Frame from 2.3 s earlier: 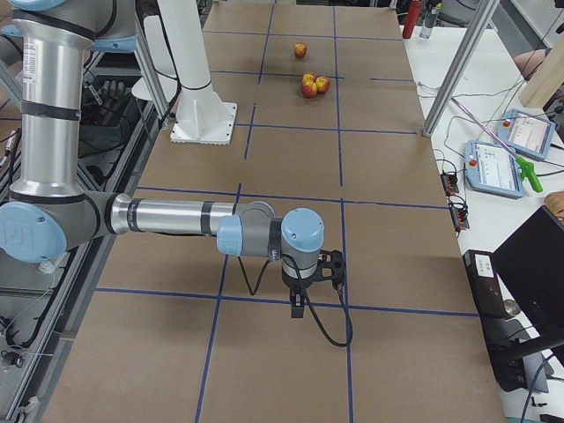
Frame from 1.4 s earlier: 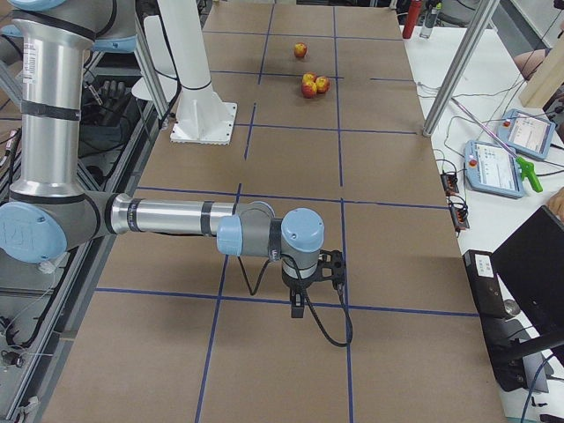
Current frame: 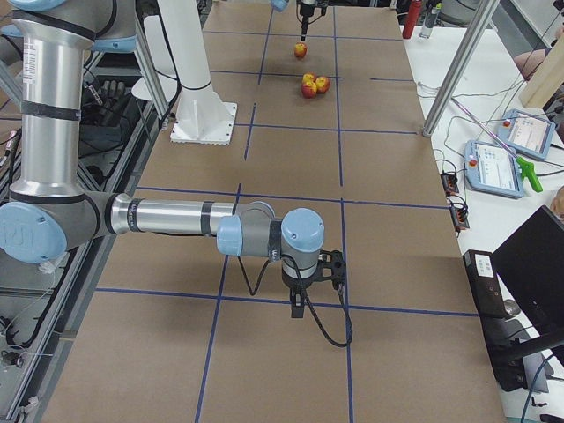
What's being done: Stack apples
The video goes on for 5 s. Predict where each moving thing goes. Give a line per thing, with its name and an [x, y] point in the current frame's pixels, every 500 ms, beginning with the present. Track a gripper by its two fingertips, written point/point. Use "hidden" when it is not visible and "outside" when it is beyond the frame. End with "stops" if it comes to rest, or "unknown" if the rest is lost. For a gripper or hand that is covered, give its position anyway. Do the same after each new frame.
red-yellow apple: [300, 50] [300, 50] [300, 50] [300, 50] [302, 50] [312, 52] [317, 58] [312, 65] [312, 69] [314, 72] [315, 74]
robot's left gripper: [303, 42]/[302, 48] [301, 47]/[300, 54] [304, 52]/[303, 60] [302, 55]/[301, 63] [301, 55]/[301, 61] [315, 59]/[315, 65] [318, 65]/[319, 71] [312, 73]/[313, 79] [315, 76]/[315, 82] [317, 79]/[317, 85] [317, 80]/[316, 87]

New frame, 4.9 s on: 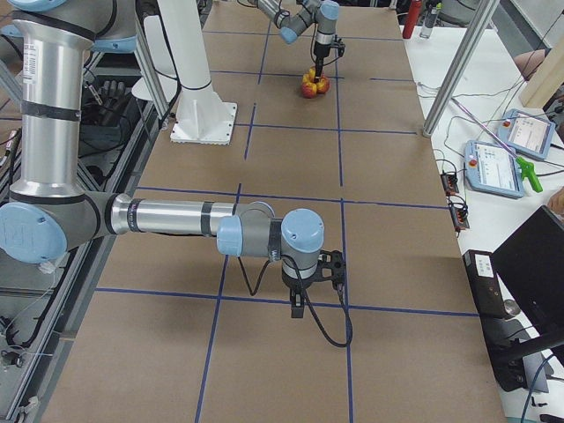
robot's left gripper: [317, 80]/[316, 87] [316, 79]/[316, 86] [316, 79]/[315, 86] [316, 78]/[315, 86] [316, 71]/[315, 79] [319, 46]/[319, 53] [320, 18]/[318, 25] outside/[314, 6] outside outside outside

